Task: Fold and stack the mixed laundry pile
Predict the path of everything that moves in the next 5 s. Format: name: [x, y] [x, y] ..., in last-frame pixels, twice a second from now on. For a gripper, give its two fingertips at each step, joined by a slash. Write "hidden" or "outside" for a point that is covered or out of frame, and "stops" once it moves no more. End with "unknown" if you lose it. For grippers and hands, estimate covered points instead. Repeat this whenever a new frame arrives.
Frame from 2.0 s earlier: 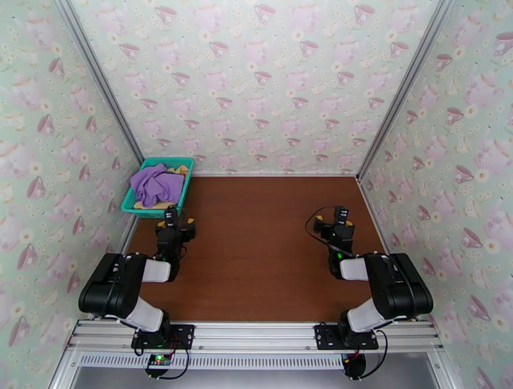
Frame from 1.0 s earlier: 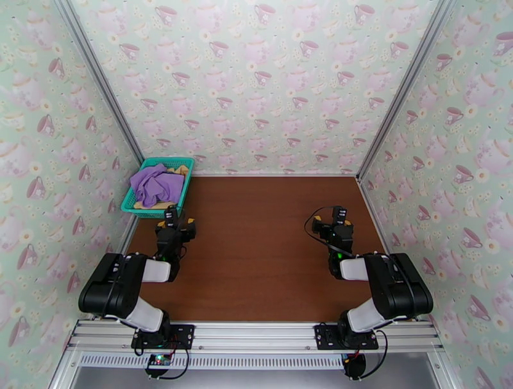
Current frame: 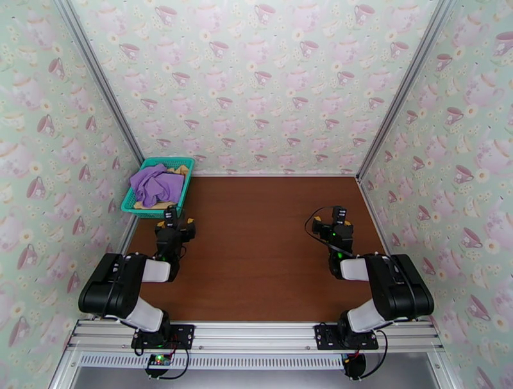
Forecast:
purple t-shirt: [157, 186] [158, 186] [159, 186] [159, 185] [159, 183] [164, 170] [215, 228] [215, 231] [215, 231] [214, 228] [235, 229]
left gripper: [159, 223]/[192, 219] [153, 206]/[177, 204] [147, 189]/[162, 190] [149, 186]/[157, 187] [151, 183]/[153, 183] [167, 146]/[170, 146] [248, 202]/[251, 203] [246, 215]/[265, 219] [213, 255]/[236, 257] [209, 268]/[217, 269] [248, 274]/[250, 275]
right gripper: [316, 216]/[350, 221] [310, 215]/[337, 218] [305, 214]/[325, 214] [297, 216]/[317, 216] [289, 217]/[309, 217] [297, 215]/[318, 214] [298, 228]/[319, 227] [287, 240]/[307, 239] [270, 238]/[287, 242] [267, 235]/[273, 238] [292, 218]/[295, 219]

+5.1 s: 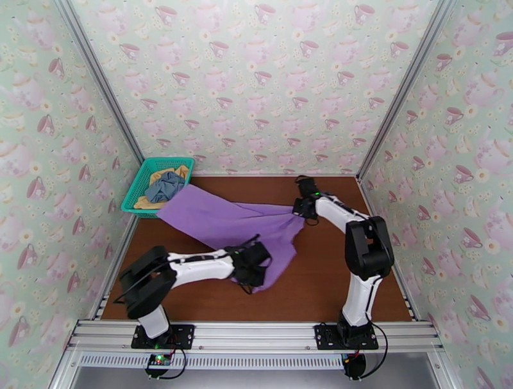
purple t-shirt: [240, 229] [261, 239] [263, 241] [265, 244] [265, 244] [265, 244] [269, 252] [272, 259] [274, 262] [274, 257] [267, 256]
left gripper: [256, 276]/[258, 277] [289, 287]/[291, 288] [248, 247]/[260, 247] [208, 206]/[228, 207] [212, 219]/[216, 219] [212, 222]/[215, 222] [209, 228]/[218, 228] [206, 234]/[221, 235] [205, 238]/[220, 240] [206, 236]/[212, 237] [198, 248]/[210, 249]
right gripper: [298, 214]/[301, 214] [310, 202]/[313, 203] [308, 210]/[317, 214] [305, 219]/[322, 225] [286, 202]/[304, 204] [273, 211]/[286, 209] [277, 223]/[287, 222] [282, 236]/[289, 235] [286, 238]/[289, 238] [288, 218]/[291, 218] [300, 232]/[303, 232]

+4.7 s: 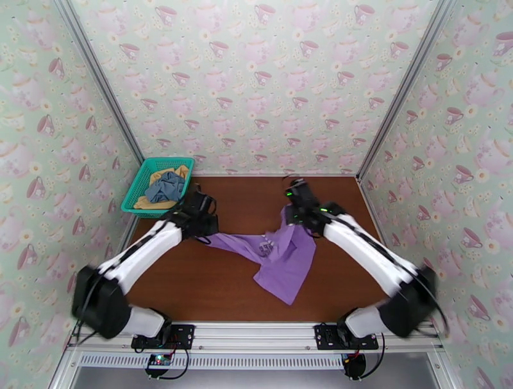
purple t-shirt: [274, 255] [262, 257] [256, 258] [256, 258] [256, 258] [256, 258] [252, 253] [256, 256] [258, 257] [258, 257] [262, 244]
left gripper: [207, 235]/[209, 235] [192, 256]/[210, 258] [191, 261]/[213, 262] [195, 256]/[213, 257] [201, 255]/[206, 256] [203, 256]/[205, 256] [199, 219]/[201, 219] [194, 238]/[196, 239] [192, 246]/[194, 247] [192, 246]/[194, 247] [185, 227]/[187, 228]
right gripper: [289, 211]/[292, 211] [307, 246]/[310, 246] [315, 260]/[317, 260] [314, 260]/[316, 260] [313, 260]/[315, 260] [313, 260]/[315, 260] [311, 256]/[313, 256] [301, 253]/[317, 255] [301, 251]/[319, 253] [305, 251]/[314, 251] [323, 222]/[326, 223]

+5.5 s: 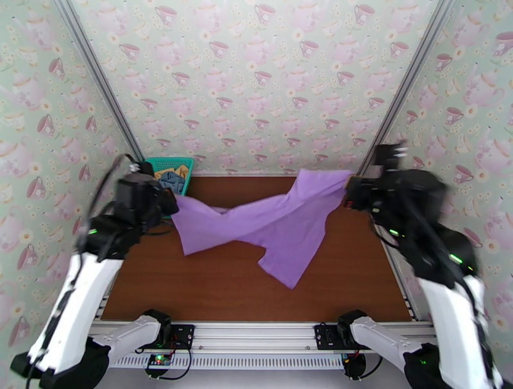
purple t-shirt: [269, 222] [345, 231] [270, 266] [266, 250] [263, 237] [263, 237] [263, 237] [263, 237] [260, 237] [256, 236] [255, 236]
left gripper: [173, 194]/[176, 196] [117, 200]/[119, 208] [163, 186]/[166, 189] [188, 191]/[190, 192] [206, 194]/[211, 195] [201, 194]/[220, 196] [186, 248]/[208, 251] [181, 281]/[195, 283] [188, 273]/[191, 275] [186, 266]/[188, 267] [186, 263]/[189, 264]
right gripper: [350, 175]/[352, 178] [511, 185]/[512, 188] [355, 146]/[358, 148] [325, 167]/[328, 168] [302, 185]/[307, 186] [304, 196]/[322, 198] [303, 248]/[323, 253] [300, 250]/[320, 255] [297, 251]/[317, 256] [281, 264]/[293, 253] [280, 277]/[288, 266]

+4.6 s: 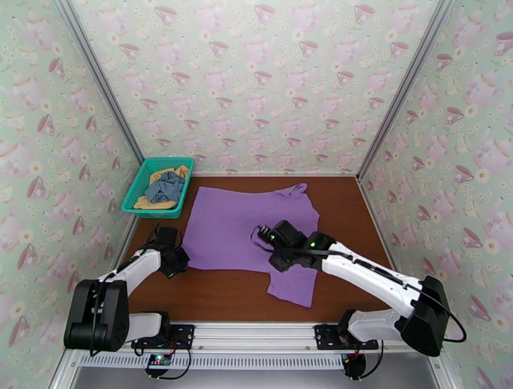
purple t-shirt: [255, 236] [255, 236] [255, 237] [255, 236] [254, 230] [253, 225] [253, 224] [253, 224] [253, 224] stops
left gripper: [185, 264]/[188, 266] [186, 262]/[189, 264] [188, 260]/[190, 262] [188, 259]/[191, 261] [187, 248]/[189, 249] [187, 238]/[190, 240] [188, 233]/[191, 236] [184, 233]/[189, 239] [181, 232]/[187, 242] [181, 235]/[188, 245] [182, 248]/[193, 255]
right gripper: [277, 267]/[289, 252] [281, 280]/[288, 270] [284, 293]/[288, 288] [286, 296]/[288, 295] [289, 267]/[291, 265] [289, 244]/[290, 243] [285, 236]/[289, 235] [285, 233]/[293, 234] [287, 231]/[300, 233] [298, 230]/[315, 230] [307, 229]/[323, 231]

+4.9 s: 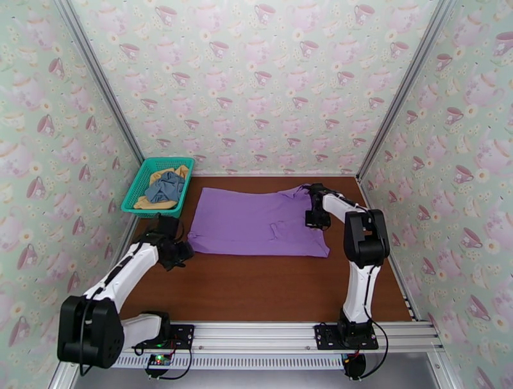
purple t-shirt: [257, 223] [258, 223] [258, 223] [261, 233] [263, 245] stops
left gripper: [181, 249]/[191, 257] [188, 245]/[200, 249] [194, 242]/[208, 241] [195, 257]/[210, 256] [193, 264]/[210, 264] [188, 242]/[206, 241] [192, 217]/[207, 215] [201, 213]/[208, 211] stops
right gripper: [309, 227]/[325, 229] [299, 236]/[315, 239] [289, 244]/[305, 250] [291, 259]/[307, 264] [301, 264]/[316, 271] [309, 237]/[327, 242] [304, 220]/[319, 218] [301, 219]/[313, 215] [298, 218]/[309, 214] [294, 216]/[301, 213] [292, 215]/[295, 213]

